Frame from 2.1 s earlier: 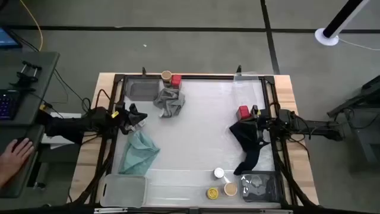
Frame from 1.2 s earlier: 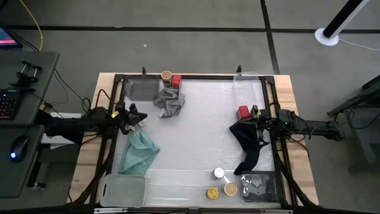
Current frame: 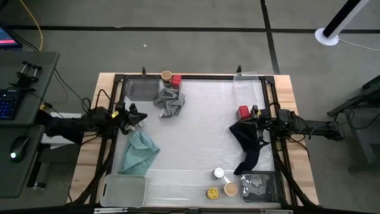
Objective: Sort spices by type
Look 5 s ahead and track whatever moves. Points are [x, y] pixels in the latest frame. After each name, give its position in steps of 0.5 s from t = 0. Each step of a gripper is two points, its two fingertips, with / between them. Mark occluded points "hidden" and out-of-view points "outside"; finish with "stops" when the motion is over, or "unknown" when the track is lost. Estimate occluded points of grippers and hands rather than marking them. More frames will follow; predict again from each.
robot's left gripper: [148, 116]/[148, 116] [148, 116]/[148, 116] [148, 116]/[148, 116] [148, 116]/[148, 116] [148, 116]/[148, 116] [139, 98]/[139, 98] [150, 99]/[151, 101] [132, 110]/[140, 116] [132, 112]/[141, 117] [134, 113]/[143, 119] [135, 115]/[143, 121]

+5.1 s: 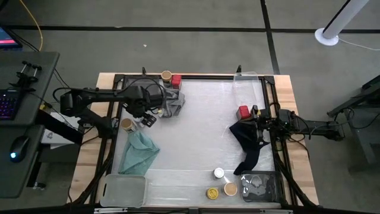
white-capped spice bottle: [140, 120] [138, 117] [137, 107] [135, 89] [135, 82] [135, 83] [136, 84] [136, 84] [136, 84] [135, 84] [133, 82]
robot's left gripper: [135, 115]/[143, 122] [133, 122]/[138, 125] [144, 102]/[149, 106] [132, 82]/[138, 84] [129, 85]/[134, 87] [129, 84]/[136, 86] [128, 83]/[136, 85] [139, 69]/[145, 72] [141, 87]/[141, 87] [138, 84]/[138, 84] [136, 79]/[136, 79]

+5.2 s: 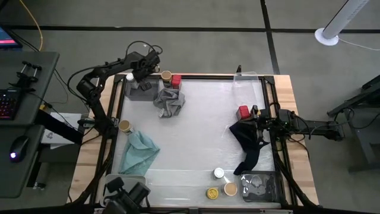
robot's left gripper: [138, 79]/[138, 79] [150, 76]/[150, 76] [161, 99]/[161, 99] [166, 115]/[166, 115] [166, 110]/[165, 112] [160, 103]/[160, 111] [156, 107]/[157, 116] [156, 107]/[157, 116] [156, 107]/[157, 116] [157, 101]/[159, 111] [169, 98]/[172, 107]
robot's right gripper: [238, 122]/[238, 122] [238, 122]/[238, 122] [238, 122]/[238, 122] [240, 112]/[240, 112] [244, 100]/[244, 100] [213, 129]/[214, 128] [216, 171]/[227, 167] [214, 174]/[226, 172] [213, 175]/[224, 172] [213, 153]/[221, 151] [233, 85]/[240, 83]

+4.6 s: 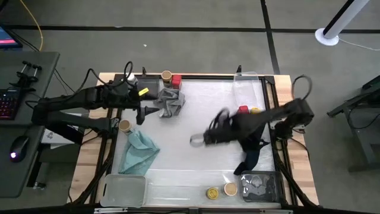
white-capped spice bottle: hidden hidden [249, 73] [252, 75] [253, 78] [252, 80] stops
robot's left gripper: [158, 99]/[160, 109] [172, 97]/[176, 106] [174, 88]/[179, 95] [169, 87]/[174, 94] [169, 86]/[174, 93] [169, 87]/[174, 94] [168, 87]/[174, 94] [168, 87]/[174, 94] [168, 88]/[173, 95] [163, 91]/[167, 99] [169, 97]/[172, 106]
robot's right gripper: [215, 138]/[222, 136] [237, 79]/[244, 77] [244, 79]/[250, 76] [249, 79]/[256, 78] [253, 79]/[260, 77] [250, 83]/[256, 82] [249, 83]/[256, 82] [247, 81]/[258, 79] [242, 67]/[252, 64] [220, 78]/[228, 72] [233, 116]/[245, 111]

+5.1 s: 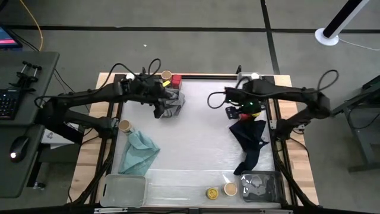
red-lidded spice tin: [243, 114] [243, 114] [243, 114] [238, 112] [242, 132] [254, 166] [261, 183] [258, 182] [256, 180] stops
robot's left gripper: [170, 98]/[172, 106] [170, 98]/[174, 105] [170, 98]/[174, 105] [170, 99]/[173, 106] [169, 98]/[172, 105] [168, 100]/[171, 107] [168, 101]/[171, 109] [168, 101]/[171, 108] [168, 99]/[171, 107] [168, 100]/[171, 108] [169, 77]/[174, 84]
robot's right gripper: [236, 116]/[248, 113] [237, 107]/[248, 103] [238, 111]/[249, 107] [236, 114]/[244, 111] [219, 100]/[224, 96] [247, 161]/[254, 156] [262, 182]/[272, 181] [251, 177]/[260, 176] [249, 177]/[260, 176] [247, 158]/[259, 158] [225, 135]/[235, 135]

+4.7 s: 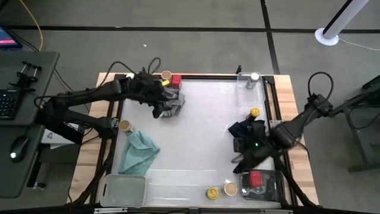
red-lidded spice tin: [176, 82] [176, 82] [176, 82] [177, 83] [184, 91] [198, 114] [202, 128] [201, 128] [201, 127] [203, 124] [233, 149]
robot's left gripper: [170, 100]/[172, 107] [171, 73]/[176, 79] [178, 78]/[178, 78] [177, 78]/[177, 78] [186, 86]/[186, 86] [199, 115]/[199, 115] [204, 138]/[204, 138] [179, 100]/[179, 100] [169, 104]/[169, 104] [170, 104]/[170, 104] [175, 98]/[175, 98]
robot's right gripper: [238, 145]/[249, 145] [220, 130]/[230, 130] [219, 128]/[229, 127] [219, 127]/[229, 127] [219, 128]/[229, 127] [220, 128]/[229, 126] [224, 121]/[234, 118] [204, 123]/[211, 116] [199, 131]/[204, 124] [200, 131]/[204, 125] [228, 153]/[235, 148]

